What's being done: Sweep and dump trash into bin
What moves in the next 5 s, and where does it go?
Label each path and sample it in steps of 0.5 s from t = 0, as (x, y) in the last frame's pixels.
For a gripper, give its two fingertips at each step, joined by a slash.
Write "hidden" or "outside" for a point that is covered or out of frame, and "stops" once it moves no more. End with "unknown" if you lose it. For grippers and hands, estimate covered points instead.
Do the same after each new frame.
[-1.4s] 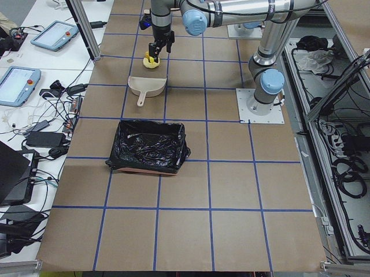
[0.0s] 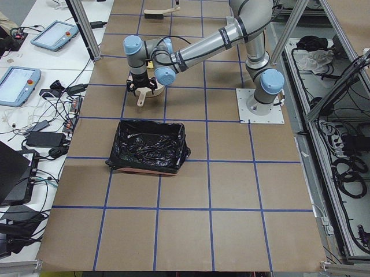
hand brush with black bristles: (158, 13) (158, 13) (158, 13) (158, 13) (158, 13) (158, 13) (158, 13) (158, 14) (156, 17) (155, 21) (155, 26)
robot's left gripper: (137, 95)/(153, 94) (135, 97)/(151, 96) (135, 99)/(151, 98) (136, 101)/(152, 100) (136, 101)/(151, 100) (137, 102)/(150, 101) (140, 102)/(146, 102) stops
robot's right gripper: (178, 5)/outside (175, 11)/(175, 5) (174, 14)/(175, 9) (174, 15)/(174, 10) (173, 14)/(173, 9) (173, 15)/(174, 11) (173, 14)/(173, 12) (173, 14)/(173, 12) (171, 12)/(171, 11) (169, 20)/(169, 18) (170, 29)/(170, 28)

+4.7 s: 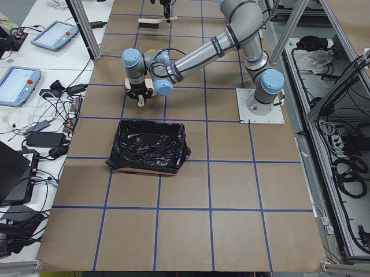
hand brush with black bristles: (154, 23) (156, 30) (158, 37) (161, 45) (159, 51) (158, 57) hidden hidden hidden hidden hidden
yellow and green sponge: hidden hidden hidden hidden hidden hidden (148, 71) (148, 74) (147, 77) (147, 80) (147, 80)
pale yellow curved food piece: hidden hidden hidden hidden hidden (147, 72) (146, 76) (145, 79) (144, 81) stops
robot's right gripper: (169, 24)/(169, 23) (171, 33)/(172, 31) (174, 40)/(175, 39) (176, 47)/(177, 45) (175, 53)/(177, 51) (173, 61)/(174, 59) (171, 66)/(173, 64) (171, 72)/(172, 70) (171, 75)/(172, 74) (173, 78)/(175, 77) (174, 75)/(175, 74)

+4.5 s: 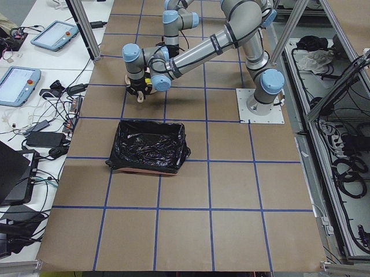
beige dustpan: (144, 84) (144, 84) (143, 83) (141, 81) (139, 78) (137, 79) (136, 85) (139, 105) (146, 122) (158, 136) (167, 140)
hand brush with black bristles: hidden hidden (159, 53) (154, 35) (149, 18) (153, 9) (156, 6) (158, 8) (159, 10) stops
orange-yellow potato-shaped item: hidden hidden hidden hidden (126, 70) (123, 72) (122, 80) (123, 97) (129, 113) (142, 126) (151, 131)
yellow and green sponge: (147, 80) (147, 80) (147, 80) hidden hidden hidden hidden hidden (144, 119) (156, 134) hidden
pale yellow curved food piece: (143, 83) (143, 83) (143, 83) hidden hidden hidden (129, 89) (133, 108) (141, 124) (152, 138) (159, 143)
robot's left gripper: (139, 98)/(145, 98) (139, 98)/(145, 98) (139, 98)/(145, 98) (138, 97)/(144, 97) (137, 96)/(143, 95) (136, 94)/(142, 93) (141, 107)/(147, 105) (148, 123)/(155, 120) (159, 144)/(166, 140) (169, 158)/(177, 155) (173, 164)/(181, 162)
robot's right gripper: (173, 78)/(175, 77) (173, 76)/(175, 74) (175, 66)/(177, 64) (169, 44)/(171, 42) (165, 21)/(166, 19) (171, 5)/(171, 3) (172, 6)/(173, 4) (173, 8)/(173, 6) (174, 11)/(174, 9) stops

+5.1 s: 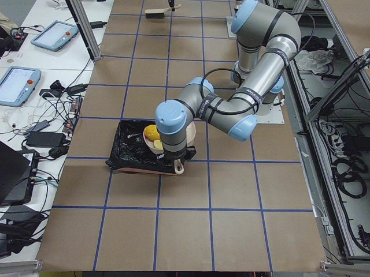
beige dustpan: (169, 140) (173, 142) (176, 143) (177, 145) (177, 146) (175, 147) (174, 146) (171, 144) (168, 142) (164, 138) (157, 119)
orange-yellow potato-shaped item: (153, 132) hidden hidden hidden (169, 136) stops
yellow and green sponge: hidden hidden hidden (173, 134) (166, 132) (161, 134) (158, 137) hidden hidden hidden hidden
robot's left gripper: (174, 166)/(182, 164) (172, 167)/(180, 165) (167, 161)/(175, 160) (163, 161)/(171, 160) (159, 160)/(167, 160) (157, 158)/(165, 158) (153, 155)/(160, 155) (147, 150)/(155, 149) (143, 145)/(151, 145) (142, 140)/(150, 140) (136, 122)/(144, 123)
robot's right gripper: (174, 12)/(174, 10) (174, 13)/(174, 11) (173, 13)/(174, 9) (172, 10)/(173, 4) outside outside outside outside outside outside outside

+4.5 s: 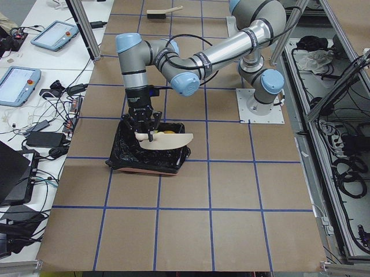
beige dustpan: (165, 140) (158, 121) (151, 101) (144, 81) (144, 81) (145, 82) stops
robot's left gripper: (143, 141)/(151, 141) (136, 124)/(144, 125) (132, 101)/(139, 102) (131, 91)/(137, 92) (132, 93)/(137, 93) (133, 94)/(139, 95) (135, 95)/(141, 95) (129, 89)/(140, 90) (129, 74)/(141, 73) (141, 56)/(155, 51) (163, 45)/(171, 34)

